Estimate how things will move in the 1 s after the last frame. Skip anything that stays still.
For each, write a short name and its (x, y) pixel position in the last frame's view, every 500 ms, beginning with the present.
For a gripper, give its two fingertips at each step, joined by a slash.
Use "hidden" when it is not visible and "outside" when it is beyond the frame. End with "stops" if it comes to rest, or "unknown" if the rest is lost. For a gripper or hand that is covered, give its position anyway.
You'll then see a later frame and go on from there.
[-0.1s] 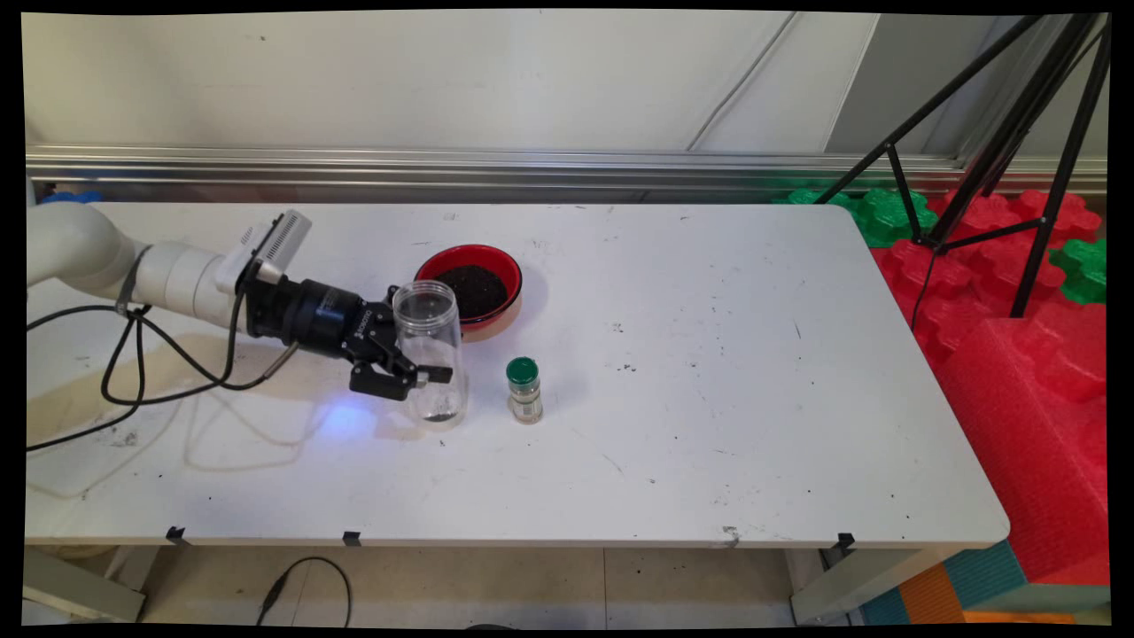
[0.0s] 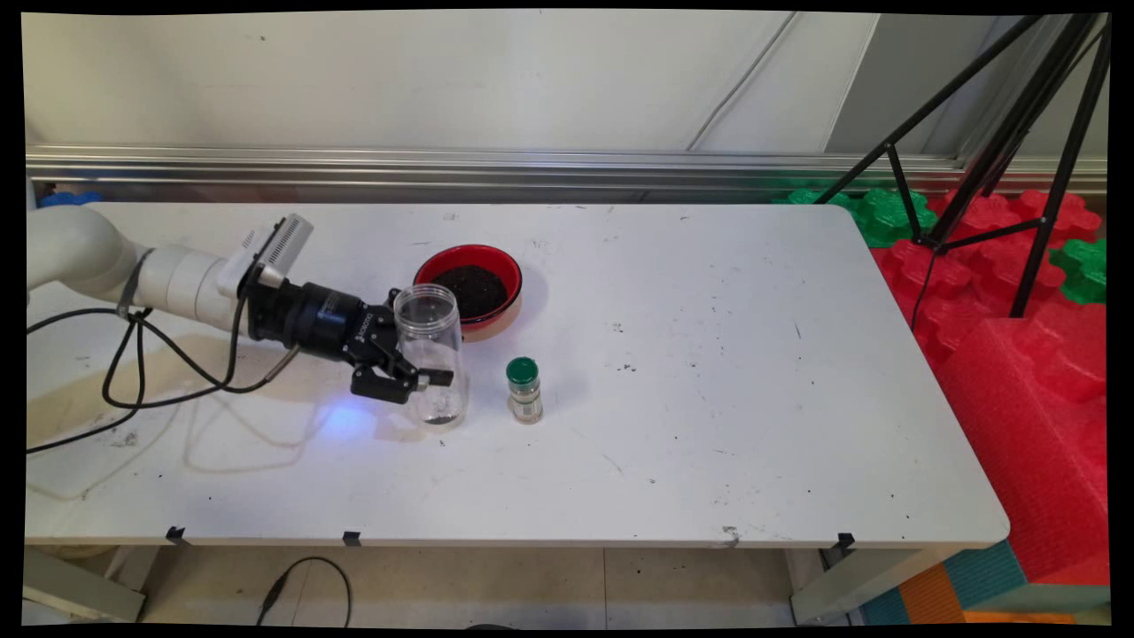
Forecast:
black robot gripper: (452, 378)/(446, 323) (457, 392)/(452, 339) (455, 402)/(457, 347)

